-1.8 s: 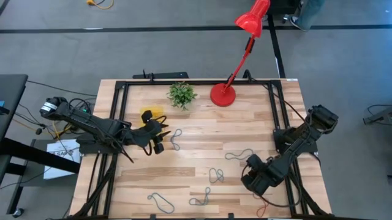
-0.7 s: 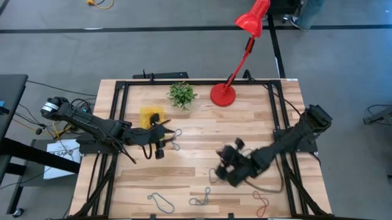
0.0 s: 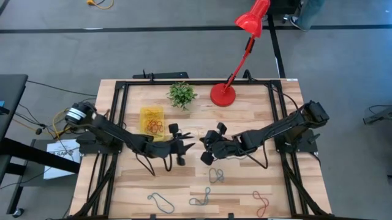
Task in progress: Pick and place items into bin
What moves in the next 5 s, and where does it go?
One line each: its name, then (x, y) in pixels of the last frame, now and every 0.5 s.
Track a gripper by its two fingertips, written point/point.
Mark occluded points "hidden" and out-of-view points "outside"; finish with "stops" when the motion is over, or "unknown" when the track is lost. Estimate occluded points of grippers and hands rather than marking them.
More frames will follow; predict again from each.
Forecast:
robot's left gripper: (194, 138)/(195, 143) (196, 137)/(197, 142) (197, 135)/(198, 140) (197, 135)/(197, 135) (194, 130)/(194, 130) (172, 112)/(172, 112) (158, 99)/(158, 99) (147, 109)/(147, 109) (144, 109)/(144, 109) (143, 109)/(143, 110) (146, 107)/(149, 110)
robot's right gripper: (200, 140)/(200, 139) (200, 141)/(200, 140) (200, 141)/(200, 141) (200, 141)/(200, 141) (201, 142)/(202, 140) (202, 142)/(203, 139) (208, 143)/(209, 141) stops

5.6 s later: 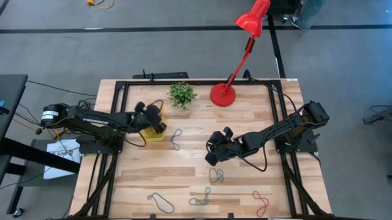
robot's left gripper: (159, 112)/(162, 114) (175, 131)/(176, 134) (180, 133)/(182, 136) (179, 134)/(180, 138) (178, 134)/(179, 137) (180, 135)/(180, 135) (167, 121)/(167, 121) (173, 144)/(173, 147) (177, 142)/(176, 147) (177, 149)/(177, 149) (166, 123)/(166, 123)

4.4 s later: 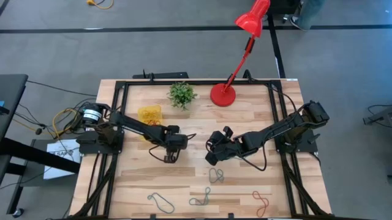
grey rubber band: hidden (170, 138) hidden (158, 130) (157, 130) (157, 130) stops
robot's left gripper: (177, 149)/(177, 149) (173, 131)/(173, 131) (145, 117)/(145, 117) (150, 122)/(151, 122) (148, 115)/(150, 117) (145, 110)/(148, 112) (145, 106)/(147, 108) (146, 106)/(148, 108) (148, 106)/(149, 107) stops

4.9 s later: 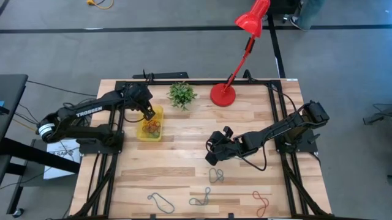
grey rubber band: (154, 131) (154, 131) (154, 131) (154, 130) (154, 128) (157, 124) stops

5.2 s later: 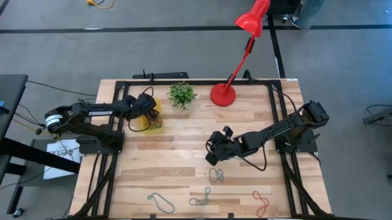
robot's left gripper: (145, 105)/(149, 107) (143, 104)/(147, 106) (146, 106)/(150, 108) (150, 103)/(151, 103) (149, 104)/(149, 105) (147, 107)/(147, 107) (144, 106)/(147, 108) (162, 112)/(164, 116) (167, 134)/(168, 139) (163, 141)/(164, 147) (160, 139)/(161, 144)
robot's right gripper: (207, 143)/(208, 141) (207, 143)/(208, 141) (207, 143)/(208, 141) (207, 141)/(208, 139) (207, 142)/(208, 139) (207, 142)/(208, 139) (207, 142)/(208, 140) (208, 150)/(210, 148) (233, 157)/(234, 155) stops

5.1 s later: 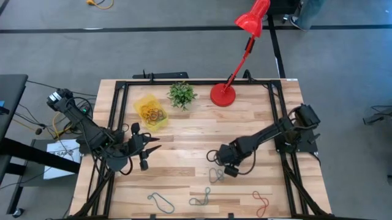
grey rubber band: hidden hidden (238, 154) (225, 152) (212, 150) (185, 141) (166, 124) (156, 118) stops
robot's left gripper: (160, 139)/(161, 144) (159, 139)/(161, 144) (159, 139)/(161, 145) (159, 139)/(160, 145) (159, 139)/(160, 145) (154, 127)/(157, 132) (144, 117)/(148, 121) (142, 114)/(147, 118) (144, 116)/(148, 120) (154, 138)/(155, 144) (159, 182)/(158, 187)
robot's right gripper: (233, 158)/(233, 158) (229, 156)/(229, 155) (236, 157)/(237, 150) (235, 155)/(236, 151) (212, 155)/(212, 155) (180, 141)/(180, 141) (162, 103)/(162, 103) (151, 106)/(151, 106) (152, 114)/(153, 111) (184, 135)/(184, 131) (202, 156)/(201, 151)

